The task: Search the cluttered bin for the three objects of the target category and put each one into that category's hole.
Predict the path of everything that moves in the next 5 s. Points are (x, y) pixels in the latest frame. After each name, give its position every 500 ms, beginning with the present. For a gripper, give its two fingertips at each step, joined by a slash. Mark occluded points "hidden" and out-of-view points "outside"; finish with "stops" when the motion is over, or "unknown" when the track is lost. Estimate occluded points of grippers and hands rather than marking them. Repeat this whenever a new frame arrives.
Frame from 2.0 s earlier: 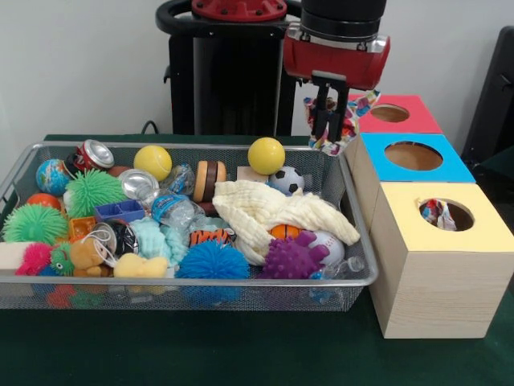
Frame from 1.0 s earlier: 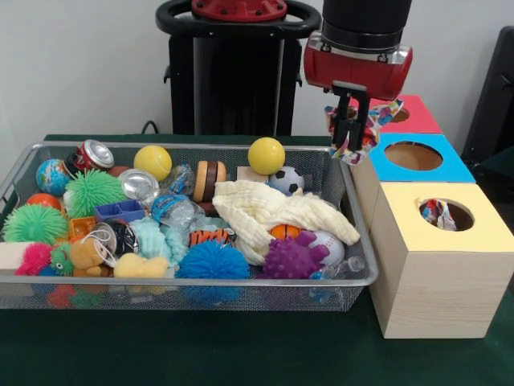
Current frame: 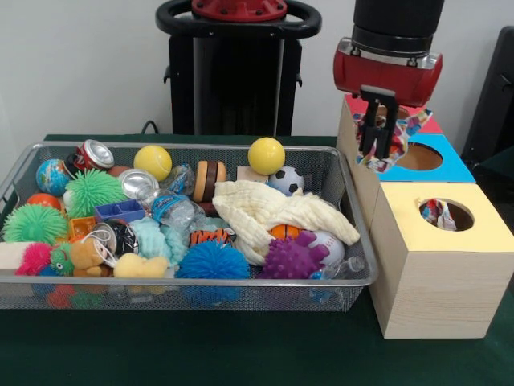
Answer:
crumpled colorful paper: (386, 141) (410, 147) (428, 161) (436, 172) (434, 176) (430, 178) (429, 181) (431, 184) (434, 190) (435, 193) (435, 195)
gripper: (364, 152)/(364, 152) (390, 158)/(390, 158) (407, 171)/(407, 171) (414, 183)/(414, 183) (413, 186)/(413, 186) (406, 188)/(406, 188) (406, 190)/(406, 190) (409, 192)/(409, 192) (412, 201)/(412, 201) (409, 205)/(409, 205) (411, 207)/(411, 207)

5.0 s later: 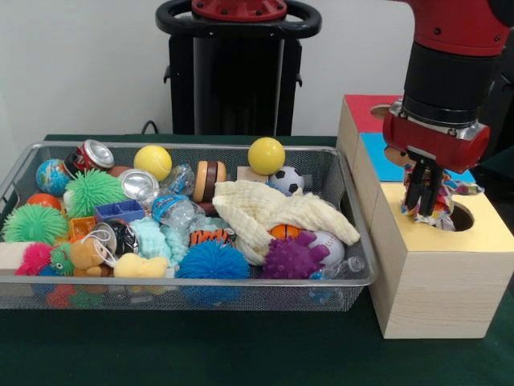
crumpled colorful paper: (435, 195) (439, 198) (442, 201) (447, 204) (456, 208) (459, 209) (457, 207) (454, 206) (451, 205) (449, 206) (446, 207)
gripper: (411, 207)/(411, 207) (416, 211)/(416, 211) (418, 213)/(418, 213) (421, 216)/(421, 216) (436, 224)/(436, 224) (437, 224)/(437, 224) (436, 221)/(436, 221) (432, 219)/(432, 219) (428, 217)/(428, 217) stops

